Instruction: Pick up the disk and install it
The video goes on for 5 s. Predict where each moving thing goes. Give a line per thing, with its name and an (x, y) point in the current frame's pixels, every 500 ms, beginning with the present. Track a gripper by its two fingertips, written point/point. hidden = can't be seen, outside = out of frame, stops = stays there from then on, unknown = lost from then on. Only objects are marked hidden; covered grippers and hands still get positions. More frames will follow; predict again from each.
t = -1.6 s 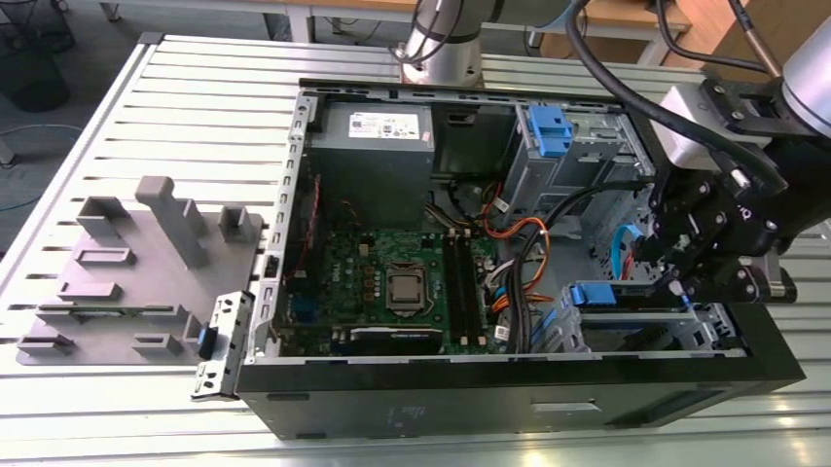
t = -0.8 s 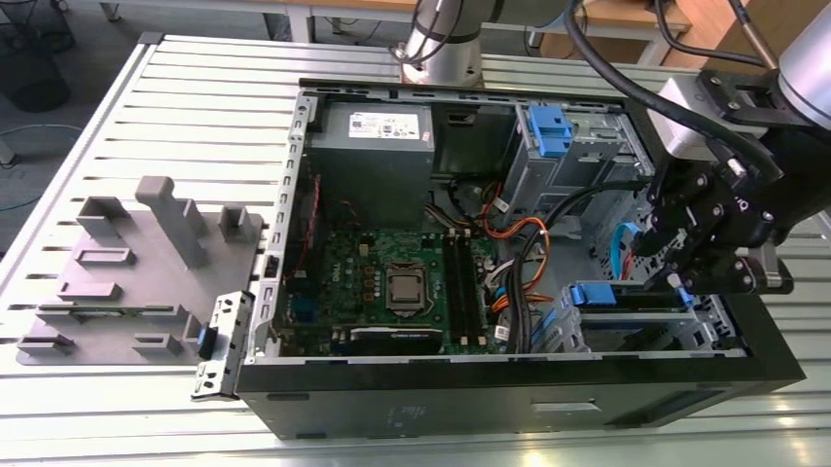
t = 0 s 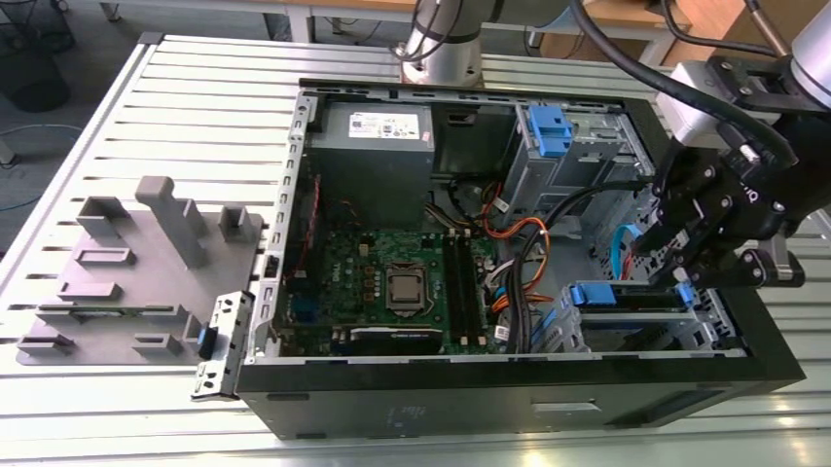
black robot gripper: (634, 250)/(651, 282) (634, 249)/(651, 279) (635, 248)/(652, 276) (636, 246)/(653, 274) (636, 240)/(652, 271) (639, 233)/(651, 267) (637, 232)/(649, 266) (632, 235)/(645, 269) (633, 240)/(643, 266) (633, 245)/(640, 264) (633, 250)/(637, 262)

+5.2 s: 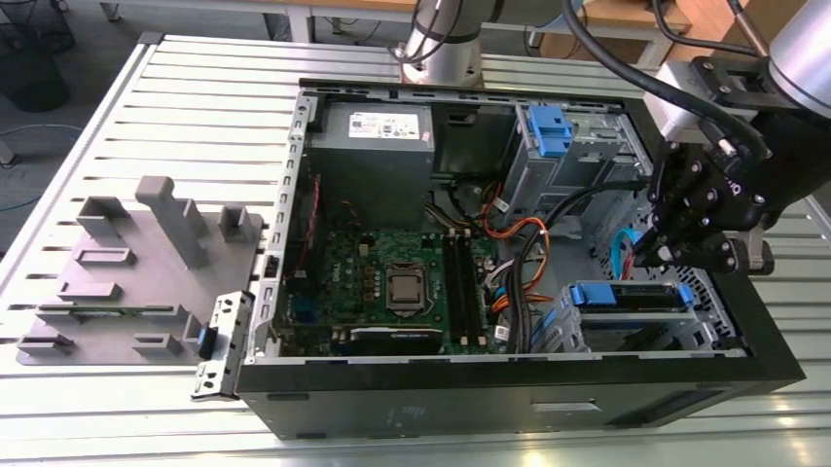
black robot gripper: (634, 252)/(636, 261) (634, 252)/(636, 261) (634, 253)/(636, 262) (634, 256)/(636, 266) (634, 262)/(636, 272) (633, 266)/(635, 276) (632, 268)/(635, 279) stops

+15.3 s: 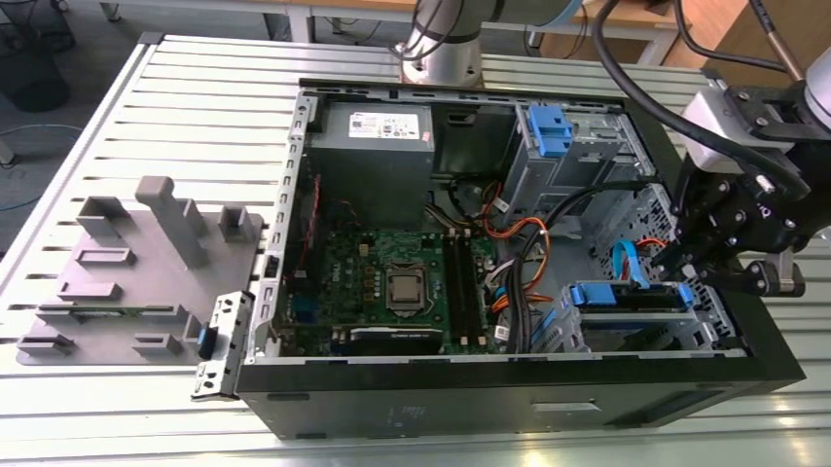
black robot gripper: (653, 261)/(661, 279) (652, 261)/(660, 279) (652, 261)/(660, 279) (652, 261)/(660, 279) (653, 260)/(660, 278) (653, 258)/(660, 276) (652, 255)/(659, 273) (651, 252)/(656, 270) (650, 247)/(653, 263) (647, 243)/(649, 258) (643, 240)/(645, 254)

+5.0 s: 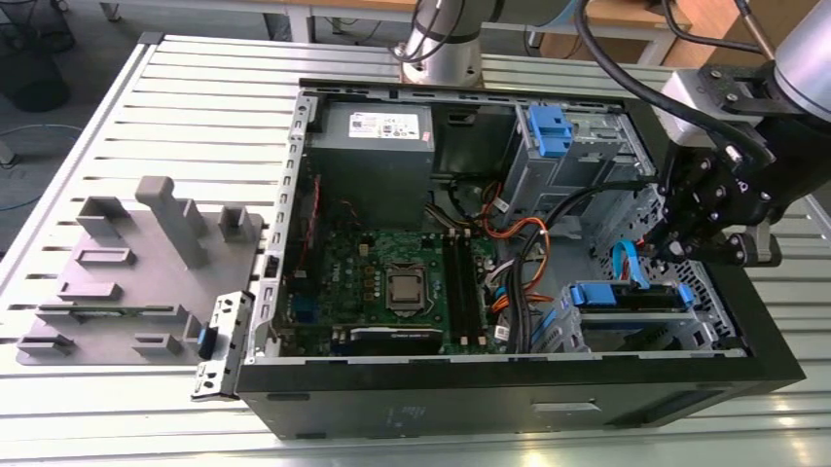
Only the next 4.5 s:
black robot gripper: (643, 240)/(645, 254) (647, 240)/(651, 255) (651, 239)/(656, 255) (656, 239)/(661, 256) (661, 239)/(666, 257) stops

